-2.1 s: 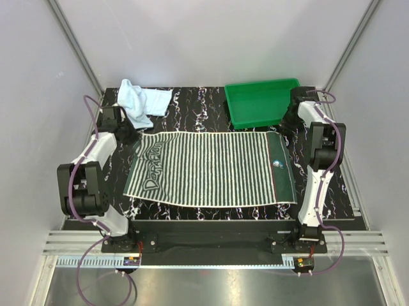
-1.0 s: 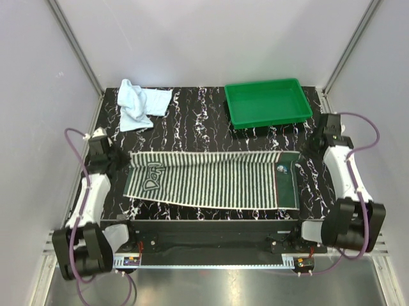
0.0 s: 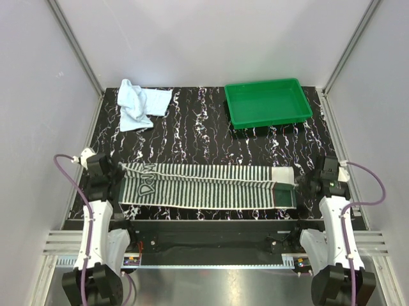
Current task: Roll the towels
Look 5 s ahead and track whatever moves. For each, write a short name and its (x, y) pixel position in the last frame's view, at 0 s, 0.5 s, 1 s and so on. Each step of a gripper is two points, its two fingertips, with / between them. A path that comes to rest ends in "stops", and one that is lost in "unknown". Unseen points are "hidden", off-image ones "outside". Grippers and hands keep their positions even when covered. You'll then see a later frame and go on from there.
green and white striped towel: (208, 186) (208, 186) (208, 186) (208, 187) (211, 171) (213, 160) stops
left gripper: (124, 167)/(123, 170) (112, 144)/(127, 157) (116, 140)/(131, 156) (127, 161)/(129, 167) (132, 152)/(131, 155) (125, 128)/(136, 143) (128, 136)/(139, 154) (132, 143)/(142, 164) (136, 155)/(139, 164) (130, 146)/(141, 160) (128, 120)/(142, 143)
right gripper: (296, 184)/(297, 186) (295, 162)/(304, 178) (286, 158)/(300, 173) (289, 166)/(293, 171) (291, 149)/(293, 152) (287, 129)/(299, 141) (288, 134)/(302, 144) (288, 140)/(305, 147) (288, 141)/(305, 148) (288, 142)/(305, 149) (289, 150)/(307, 158)

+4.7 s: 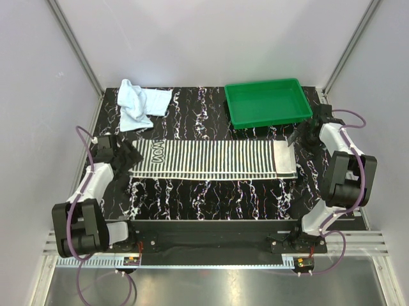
green and white striped towel: (213, 160) (213, 160) (213, 160) (213, 160) (209, 160) (194, 158) (184, 156) (174, 157) (169, 158) stops
left gripper: (127, 140)/(142, 158) (130, 122)/(144, 145) (136, 132)/(149, 155) (139, 133)/(151, 156) (136, 133)/(149, 156) (124, 137)/(139, 159) (103, 150)/(125, 168) (101, 151)/(123, 168) (100, 151)/(122, 168) (101, 151)/(123, 167) (117, 145)/(135, 166)
right gripper: (288, 143)/(305, 149) (289, 154)/(307, 162) (290, 163)/(303, 172) (294, 168)/(298, 173) (283, 155)/(286, 158) (240, 126)/(244, 128) (187, 119)/(191, 121) (154, 134)/(157, 136) (140, 145)/(143, 149) (139, 141)/(141, 158) (197, 109)/(197, 130)

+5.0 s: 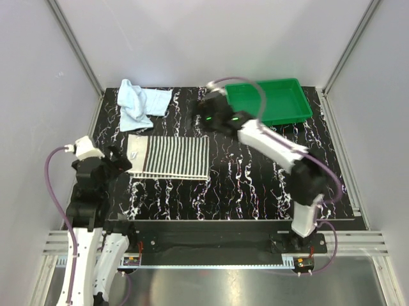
green and white striped towel: (168, 157) (168, 157) (168, 157) (168, 158) (170, 160) (180, 169) (178, 172) (177, 172) (177, 172) (183, 173) (187, 172)
left gripper: (112, 146)/(131, 166) (191, 146)/(188, 168) (222, 166)/(211, 178) (219, 177)/(210, 179) (213, 182)/(209, 183) (211, 205)/(208, 205) (199, 207)/(196, 208) (194, 208)/(192, 209) (192, 207)/(189, 210) (195, 208)/(193, 210) (195, 207)/(193, 210)
right gripper: (193, 110)/(194, 129) (246, 119)/(239, 145) (259, 139)/(252, 161) (266, 143)/(256, 168) (268, 145)/(257, 170) (267, 146)/(255, 171) (237, 152)/(230, 178) (227, 159)/(222, 183) (221, 179)/(223, 183) (224, 179)/(227, 182) (227, 179)/(230, 181)

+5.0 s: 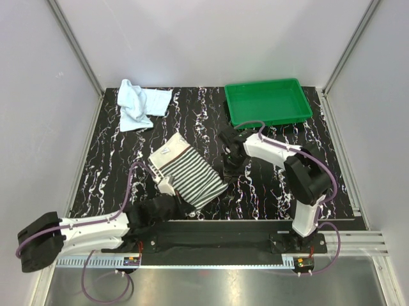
left gripper: (195, 207)/(193, 210) (193, 205)/(191, 208) (194, 204)/(192, 207) (194, 204)/(192, 207) (194, 204)/(192, 207) (194, 204)/(192, 207) (195, 203)/(194, 206) (195, 202)/(193, 205) (197, 200)/(195, 203) (196, 198)/(191, 205) (199, 193)/(193, 208)
right gripper: (226, 180)/(229, 182) (235, 163)/(240, 169) (240, 149)/(235, 173) (236, 162)/(224, 184) (230, 155)/(221, 175) (231, 148)/(230, 169) (243, 153)/(231, 174) (230, 171)/(217, 191) (217, 178)/(208, 185) (215, 178)/(209, 183) (216, 180)/(214, 184)

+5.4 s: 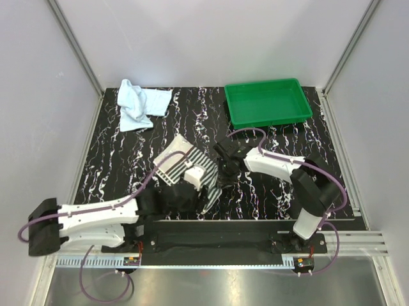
green and white striped towel: (190, 173) (190, 171) (190, 170) (194, 169) (198, 171) (200, 171) (198, 170) (197, 170) stops
left gripper: (206, 187)/(201, 211) (216, 190)/(205, 202) (214, 190)/(206, 199) (215, 190)/(211, 195) (221, 192)/(218, 196) (222, 192)/(219, 194) (217, 187)/(215, 190) (216, 186)/(214, 189) (214, 186)/(212, 190) (214, 185)/(209, 191) (213, 181)/(201, 190)
right gripper: (218, 184)/(221, 186) (223, 180)/(226, 182) (225, 179)/(228, 182) (232, 171)/(235, 177) (249, 150)/(247, 166) (260, 141)/(251, 165) (250, 160)/(234, 180) (240, 164)/(223, 183) (234, 168)/(220, 182) (227, 174)/(218, 182) (225, 177)/(221, 181)

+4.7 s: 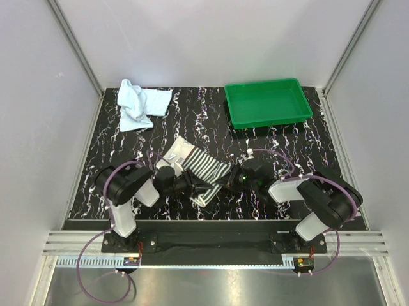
green and white striped towel: (194, 171) (195, 171) (197, 173) (198, 174) (199, 175) (201, 176) stops
left gripper: (213, 185)/(208, 191) (213, 179)/(198, 189) (219, 176)/(212, 197) (220, 183)/(211, 193) (223, 191)/(218, 194) (223, 194)/(220, 196) (220, 193)/(218, 195) (218, 191)/(216, 194) (217, 190)/(215, 193) (215, 189)/(211, 193) (214, 187)/(202, 194)
right gripper: (225, 177)/(217, 182) (224, 177)/(222, 180) (228, 177)/(229, 180) (230, 175)/(232, 179) (241, 161)/(240, 172) (260, 141)/(250, 162) (261, 154)/(242, 172) (251, 163)/(231, 180) (241, 167)/(223, 183) (228, 175)/(219, 183) (229, 177)/(226, 181)

